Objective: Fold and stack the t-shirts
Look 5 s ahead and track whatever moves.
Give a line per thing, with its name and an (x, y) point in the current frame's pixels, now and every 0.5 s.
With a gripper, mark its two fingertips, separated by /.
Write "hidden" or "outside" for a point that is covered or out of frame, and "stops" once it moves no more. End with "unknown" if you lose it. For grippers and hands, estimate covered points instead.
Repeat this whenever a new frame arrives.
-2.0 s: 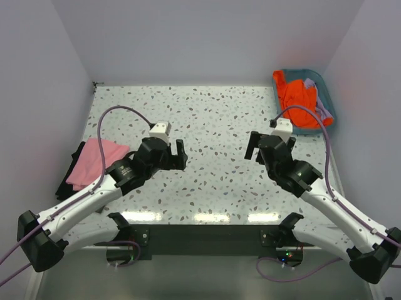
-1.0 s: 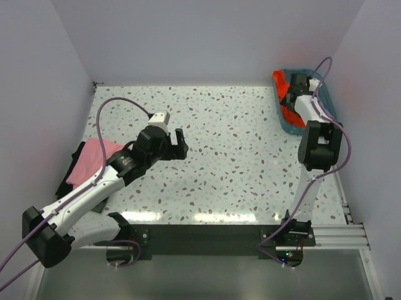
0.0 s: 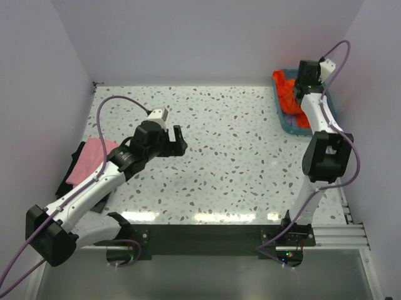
orange t-shirt: (297, 100) (282, 91) (255, 92) (248, 118) (246, 129) (246, 129) (246, 130) (248, 130) (252, 128) (249, 121) (243, 108)
robot's left gripper: (165, 145)/(186, 145) (166, 143)/(187, 144) (166, 143)/(186, 142) (171, 147)/(189, 145) (193, 154)/(203, 151) (196, 155)/(205, 150) (198, 153)/(208, 148) (205, 151)/(213, 147) (213, 146)/(213, 145) (184, 116)/(184, 116) (146, 88)/(146, 88)
robot's right gripper: (305, 90)/(305, 90) (294, 51)/(294, 51) (273, 37)/(273, 37) (274, 101)/(289, 110) (221, 128)/(236, 128) (211, 137)/(220, 135) (220, 136)/(220, 136) (248, 98)/(248, 98) (272, 86)/(272, 86) (296, 64)/(296, 64) (305, 35)/(305, 35)

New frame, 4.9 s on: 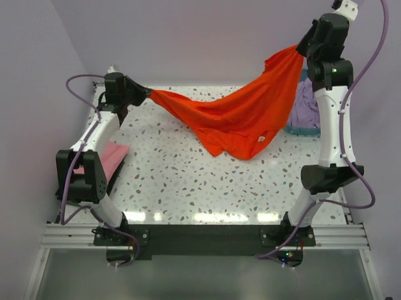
orange t-shirt: (246, 111) (229, 90) (252, 99) (244, 116) (214, 139) (207, 144) (207, 144) (207, 144) (215, 139) (220, 138) (221, 138)
robot's left gripper: (151, 91)/(151, 91) (130, 88)/(130, 88) (124, 85)/(124, 85) (135, 116)/(135, 116) (134, 122)/(134, 122) (133, 122)/(133, 122) (133, 125)/(133, 125) (133, 125)/(133, 125) (135, 132)/(135, 132) (141, 154)/(143, 153) (139, 165)/(144, 160)
robot's right gripper: (307, 39)/(307, 39) (303, 27)/(303, 27) outside (255, 41)/(255, 41) (227, 83)/(245, 87) (247, 145)/(257, 147) (239, 183)/(248, 186) (232, 186)/(239, 188) (269, 156)/(269, 156) (276, 151)/(276, 151) (275, 151)/(275, 151)

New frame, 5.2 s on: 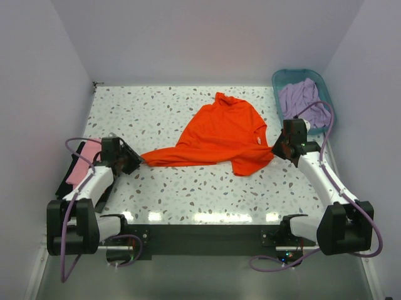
orange t-shirt: (221, 138) (221, 138) (220, 137) (221, 131) (231, 126) (209, 111) (205, 55) (212, 116) (212, 128) stops
robot's left gripper: (139, 165)/(144, 160) (143, 164)/(146, 161) (143, 156)/(143, 156) (126, 128)/(126, 128) (105, 91)/(105, 91) (130, 47)/(130, 47) (124, 39)/(124, 39) (143, 142)/(143, 142) (142, 152)/(142, 152) (142, 157)/(142, 157) (142, 160)/(142, 160)
robot's right gripper: (275, 151)/(275, 151) (273, 151)/(273, 151) (273, 148)/(273, 148) (288, 116)/(288, 116) (320, 79)/(320, 79) (265, 48)/(265, 48) (277, 35)/(277, 35) (265, 133)/(266, 133) (265, 152)/(282, 160) (258, 179)/(269, 184) (255, 187)/(264, 190)

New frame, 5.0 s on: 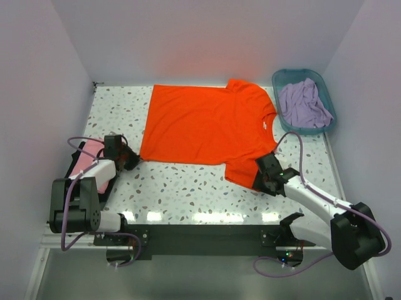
robot's left gripper: (142, 160)/(142, 160) (141, 159)/(141, 159) (137, 164)/(137, 164) (137, 151)/(137, 151) (142, 133)/(142, 133) (143, 128)/(143, 128) (148, 121)/(148, 121) (149, 122)/(152, 118) (136, 133)/(144, 124) (140, 144)/(146, 137) (144, 143)/(144, 143)
robot's right gripper: (255, 187)/(265, 190) (260, 187)/(260, 187) (263, 196)/(263, 196) (262, 169)/(262, 169) (263, 148)/(263, 148) (261, 134)/(261, 134) (266, 133)/(266, 133) (268, 133)/(268, 133) (265, 125)/(265, 125) (263, 120)/(263, 120) (262, 116)/(262, 116)

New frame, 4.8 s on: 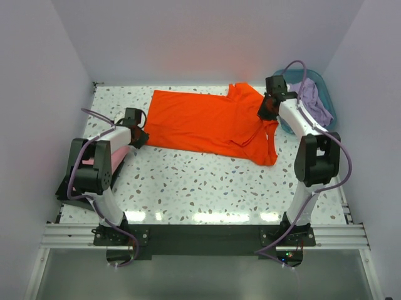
robot's right gripper: (262, 118)/(262, 118) (262, 114)/(262, 114) (262, 117)/(265, 118) (249, 139)/(260, 141) (239, 137)/(250, 140) (236, 128)/(247, 131) (238, 125)/(242, 126) (233, 120)/(241, 122) (254, 119)/(268, 124) (266, 153)/(280, 159) (266, 156)/(275, 160)

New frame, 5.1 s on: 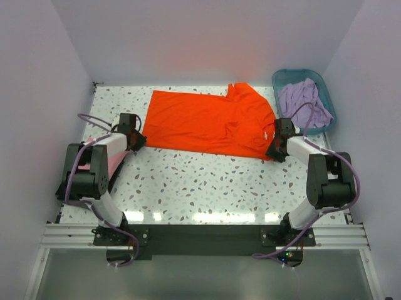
orange t-shirt: (212, 122) (212, 126) (210, 138) (208, 149) stops
robot's left gripper: (143, 145)/(144, 143) (142, 147)/(142, 147) (134, 163)/(134, 163) (121, 169)/(131, 155) (131, 121)/(143, 114) (142, 113)/(150, 111) (145, 117)/(149, 116) (146, 116)/(147, 116) (146, 117)/(152, 114) (145, 108)/(151, 104) (147, 116)/(151, 113)
robot's right gripper: (269, 157)/(274, 159) (276, 156)/(276, 157) (280, 165)/(281, 166) (277, 158)/(292, 168) (249, 119)/(262, 122) (246, 105)/(258, 106) (247, 111)/(258, 112) (247, 111)/(256, 112) (251, 111)/(251, 111) stops

